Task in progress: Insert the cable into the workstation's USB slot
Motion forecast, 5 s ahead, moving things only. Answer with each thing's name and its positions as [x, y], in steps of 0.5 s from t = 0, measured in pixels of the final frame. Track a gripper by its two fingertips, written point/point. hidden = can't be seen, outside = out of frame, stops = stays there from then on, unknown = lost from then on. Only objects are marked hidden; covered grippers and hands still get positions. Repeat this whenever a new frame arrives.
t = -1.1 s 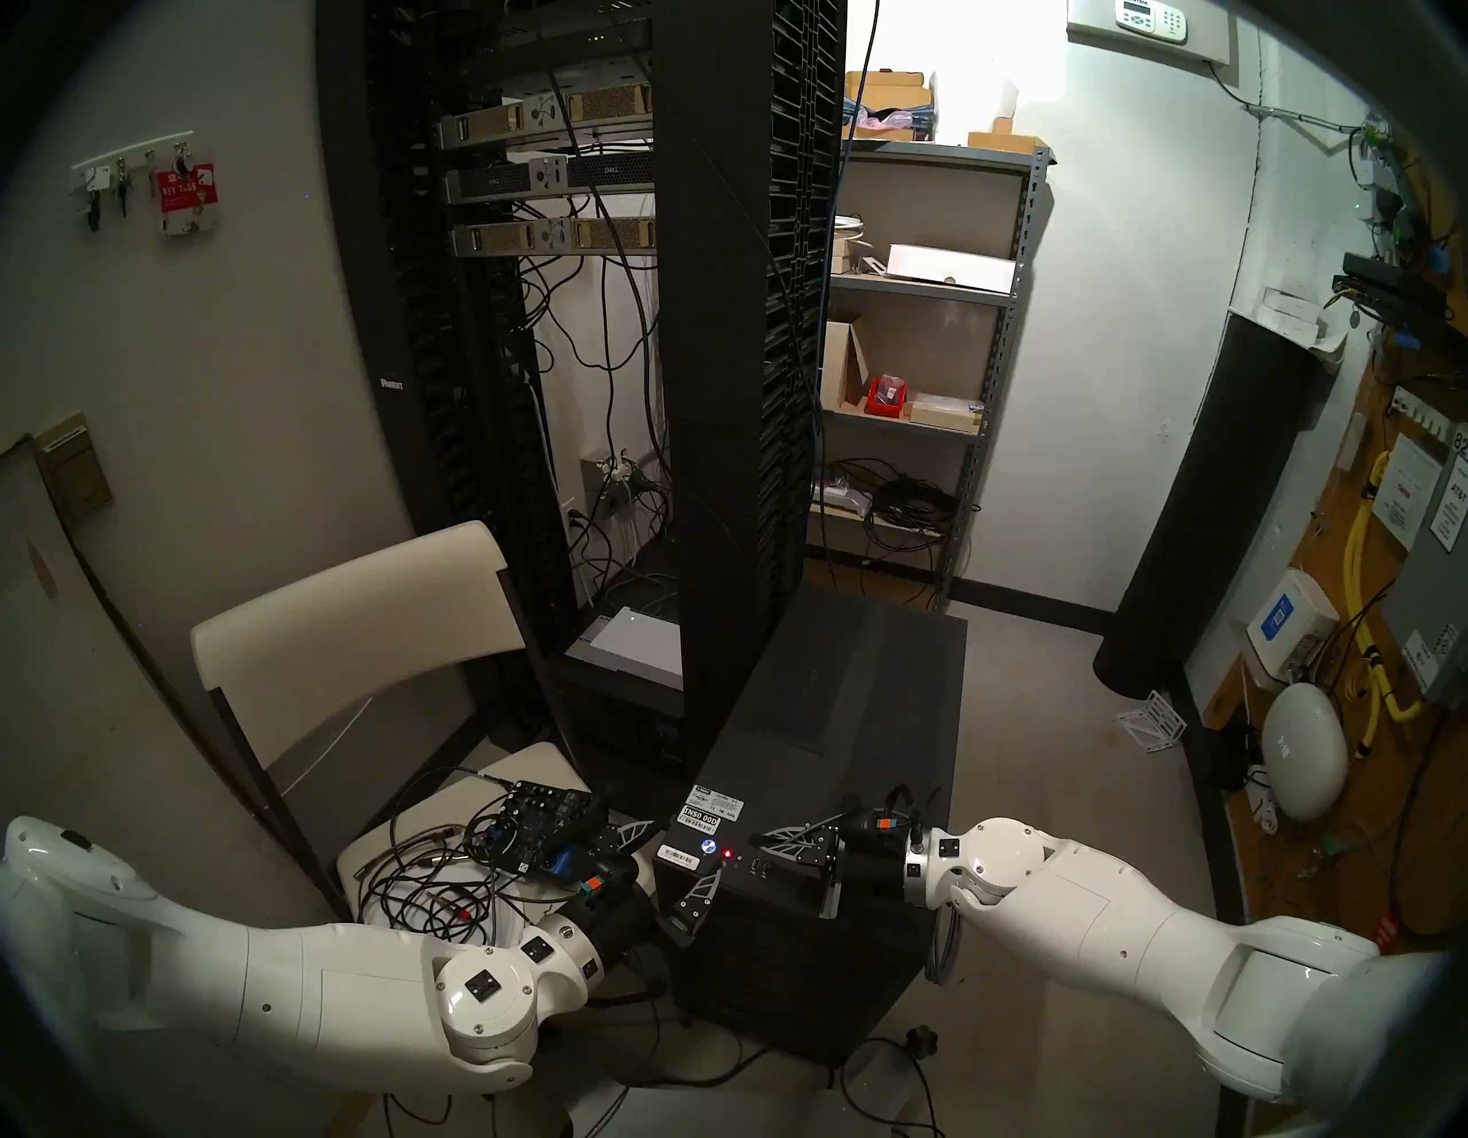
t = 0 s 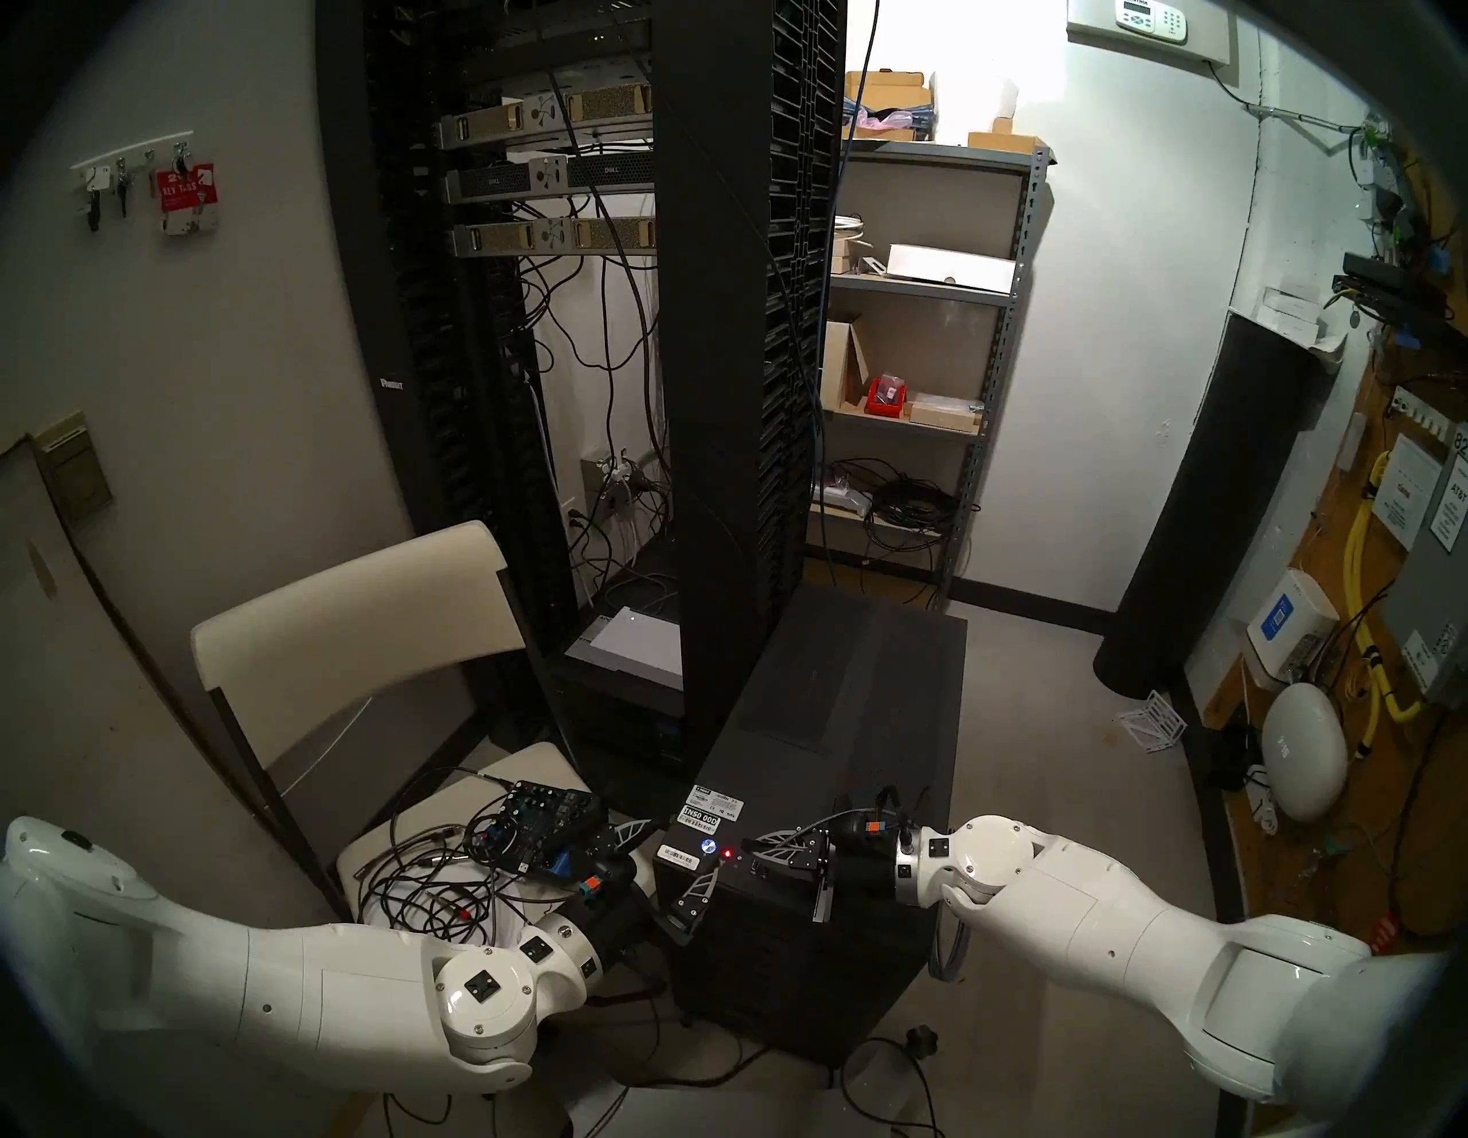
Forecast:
robot's right gripper: [756, 848]/[756, 850] [757, 854]/[756, 856] [756, 853]/[755, 855] [753, 853]/[752, 856] [757, 857]/[756, 860] [755, 857]/[755, 860] [753, 861]/[753, 863] [755, 861]/[755, 864] [763, 860]/[759, 880] [774, 854]/[765, 891] [789, 866]/[780, 907]

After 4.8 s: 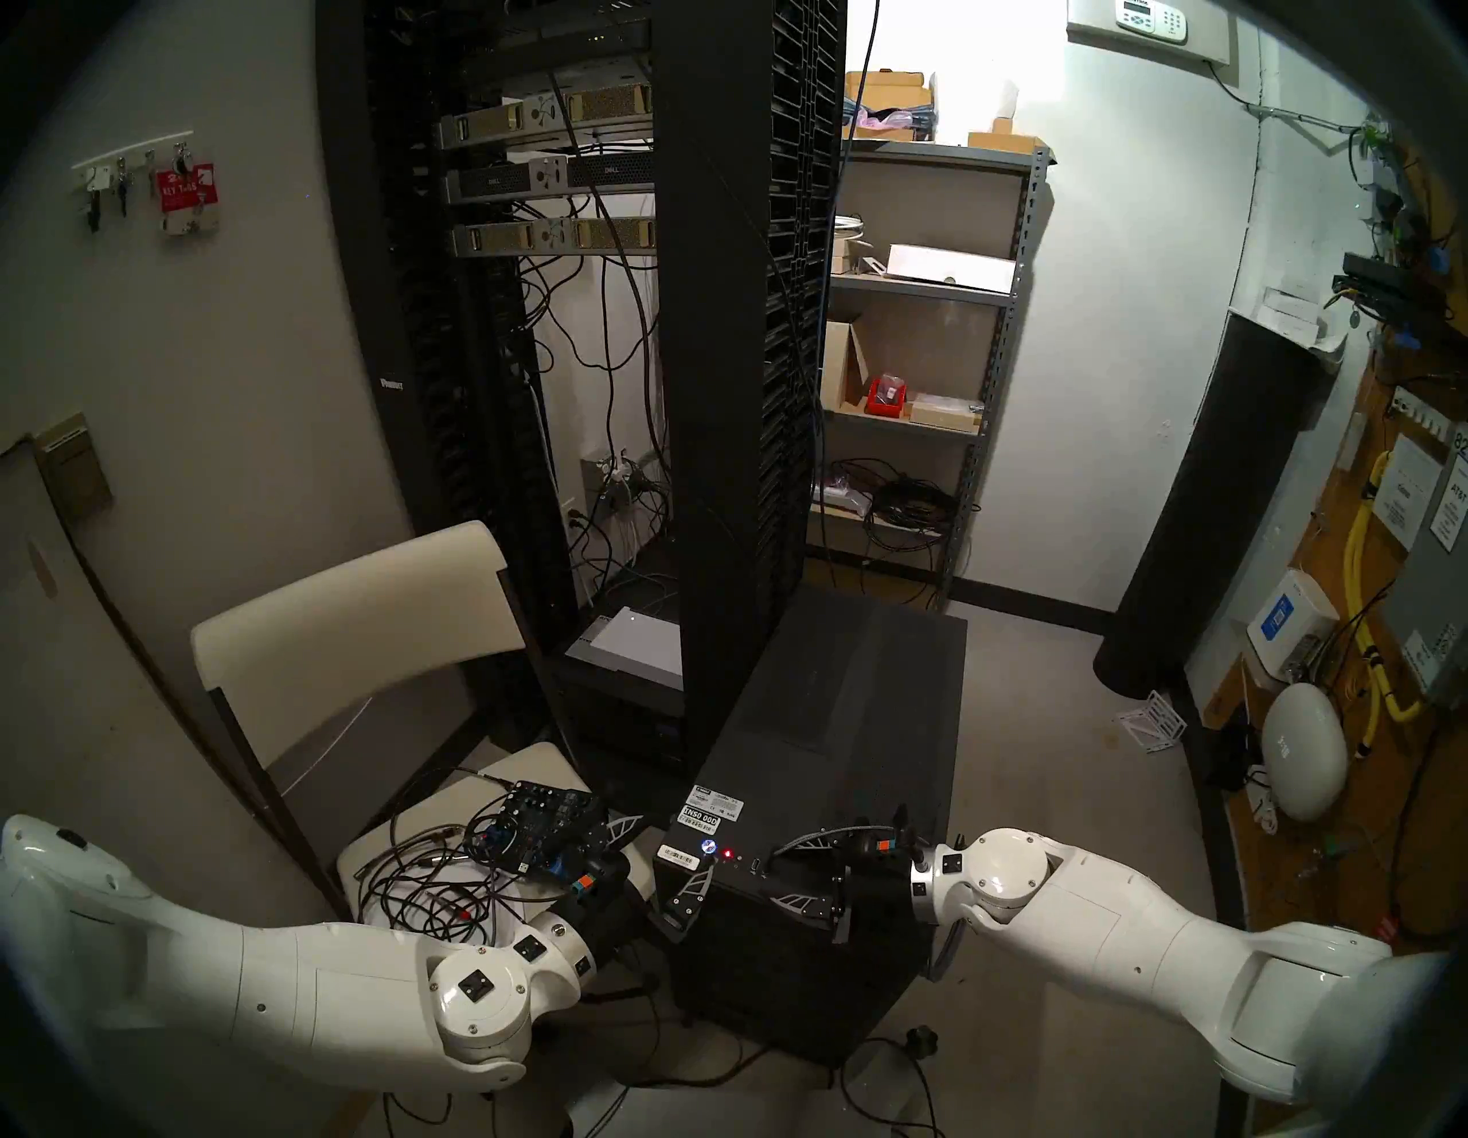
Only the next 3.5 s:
robot's left gripper: [657, 818]/[711, 856] [656, 816]/[710, 853] [647, 797]/[702, 833] [644, 761]/[700, 796] [639, 749]/[695, 779] [628, 737]/[685, 766] stops
robot's right gripper: [784, 855]/[774, 896] [799, 874]/[791, 916] [812, 882]/[808, 934] [846, 849]/[840, 903] [916, 791]/[902, 837] [943, 751]/[925, 793] [947, 729]/[921, 781] [949, 726]/[922, 778]

